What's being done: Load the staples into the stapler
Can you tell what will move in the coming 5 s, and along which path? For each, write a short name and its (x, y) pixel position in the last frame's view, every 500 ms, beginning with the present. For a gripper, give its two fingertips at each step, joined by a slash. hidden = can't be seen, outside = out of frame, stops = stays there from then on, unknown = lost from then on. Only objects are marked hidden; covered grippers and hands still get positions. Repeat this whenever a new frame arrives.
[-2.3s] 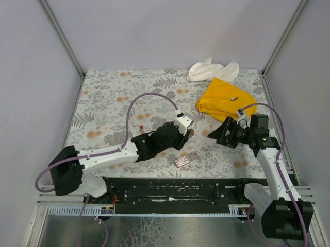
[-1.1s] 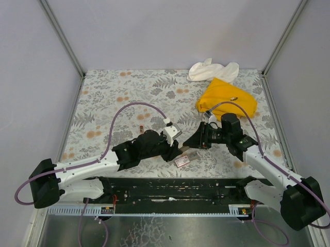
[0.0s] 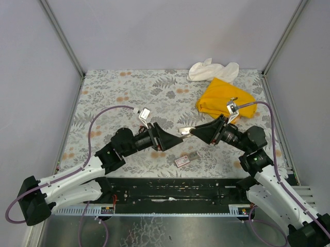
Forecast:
beige stapler: (187, 132) (186, 133) (185, 134) (186, 140) (188, 152) (188, 161) (188, 162) (188, 161) (189, 157) (190, 154) (194, 144)
robot's left gripper: (176, 138)/(183, 140) (183, 139)/(185, 141) (186, 140)/(187, 141) (185, 142)/(186, 143) (185, 155)/(187, 158) (185, 161)/(185, 164) (185, 162)/(186, 165) (186, 160)/(186, 163) (185, 155)/(186, 158) (185, 155)/(186, 158) (179, 164)/(179, 164)
robot's right gripper: (191, 130)/(193, 128) (191, 132)/(191, 129) (190, 133)/(191, 130) (190, 137)/(193, 131) (188, 144)/(194, 138) (186, 153)/(188, 149) (183, 158)/(183, 156) (184, 155)/(185, 153) (185, 149)/(186, 148) (187, 146)/(189, 144) (196, 136)/(197, 134)

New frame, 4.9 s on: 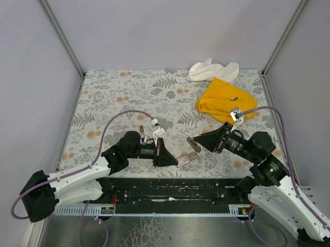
beige stapler: (194, 145) (191, 143) (186, 149) (186, 149) (187, 149) (188, 148) (187, 145) (186, 148) (187, 149) stops
robot's left gripper: (179, 163)/(179, 163) (175, 149)/(179, 157) (181, 138)/(184, 141) (182, 140)/(183, 142) (182, 146)/(183, 147) (180, 155)/(180, 156) (176, 149)/(178, 152) (185, 136)/(187, 139) (183, 145)/(185, 148) (182, 156)/(183, 157) (182, 157)/(183, 160)
robot's right gripper: (195, 137)/(196, 135) (192, 136)/(193, 134) (186, 141)/(187, 140) (186, 141)/(187, 139) (186, 141)/(187, 139) (188, 138)/(189, 136) (187, 137)/(189, 135) (186, 141)/(187, 139) (187, 140)/(188, 138) (187, 135)/(188, 133) (187, 133)/(189, 132)

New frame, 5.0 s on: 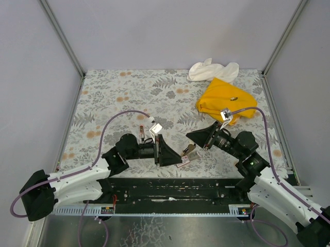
beige stapler: (189, 148) (190, 147) (189, 146) (189, 146) (188, 146) (179, 144) (157, 142) (154, 138) hidden hidden hidden
robot's left gripper: (182, 157)/(183, 160) (181, 141)/(187, 151) (190, 144)/(192, 151) (192, 146)/(193, 149) (192, 146)/(193, 148) (179, 143)/(182, 144) (157, 140)/(161, 140) (152, 138)/(156, 137) (151, 134)/(155, 134) (149, 134)/(160, 133) (164, 131)/(175, 132)
robot's right gripper: (187, 133)/(189, 132) (186, 136)/(187, 135) (186, 136)/(186, 135) (185, 136)/(185, 134) (186, 137)/(186, 134) (191, 135)/(200, 130) (195, 143)/(209, 142) (195, 142)/(210, 142) (195, 142)/(210, 142) (197, 143)/(211, 143) (200, 147)/(214, 146)

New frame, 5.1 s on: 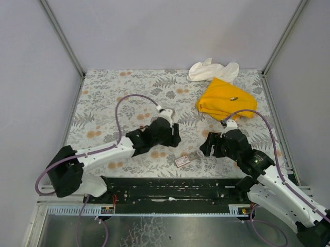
robot's left gripper: (171, 137)/(180, 140) (192, 150)/(196, 152) (192, 152)/(194, 153) (191, 152)/(193, 153) (190, 153)/(193, 154) (191, 155)/(193, 156) (191, 155)/(193, 156) (192, 151)/(194, 152) (185, 158)/(186, 159) (169, 151)/(170, 152) (169, 151)/(173, 154)
robot's right gripper: (200, 147)/(213, 147) (201, 149)/(212, 149) (202, 150)/(211, 150) (202, 150)/(211, 150) (202, 150)/(211, 150) (202, 151)/(211, 151) (202, 150)/(212, 150) (204, 149)/(215, 150) (195, 152)/(204, 155) (197, 155)/(205, 158) (197, 156)/(205, 159)

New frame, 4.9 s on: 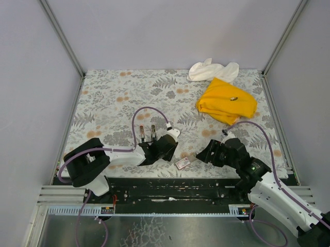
robot's left gripper: (169, 151)/(173, 153) (167, 151)/(172, 154) (169, 152)/(171, 154) (172, 157)/(173, 158) (183, 152)/(184, 153) (186, 148)/(188, 148) (183, 148)/(187, 148) (174, 143)/(188, 145) (136, 132)/(152, 128) (135, 138)/(150, 132) (139, 138)/(153, 133)
robot's right gripper: (197, 156)/(205, 159) (196, 156)/(205, 159) (196, 156)/(205, 159) (196, 155)/(205, 158) (197, 155)/(205, 158) (205, 154)/(213, 159) (205, 156)/(214, 161) (204, 158)/(215, 161) (193, 143)/(203, 145) (182, 141)/(191, 142) (181, 145)/(189, 146)

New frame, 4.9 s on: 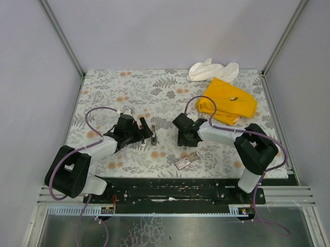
beige stapler: (154, 135) (154, 135) (155, 135) (161, 134) stops
pink and white stapler: (142, 135) (143, 135) (149, 136) (157, 135) stops
robot's left gripper: (138, 138)/(153, 133) (142, 136)/(156, 132) (148, 138)/(162, 135) (159, 141)/(172, 139) (150, 136)/(164, 133) (136, 117)/(152, 115) (132, 115)/(149, 114) (132, 117)/(149, 116) (133, 119)/(150, 118) (141, 125)/(157, 125) (148, 130)/(157, 130)
robot's right gripper: (181, 145)/(190, 145) (183, 146)/(188, 146) (184, 146)/(187, 147) (187, 146)/(189, 146) (187, 144)/(189, 144) (180, 140)/(185, 139) (184, 147)/(190, 147) (185, 148)/(189, 148) (186, 147)/(188, 147) (185, 142)/(187, 142) (184, 141)/(186, 141)

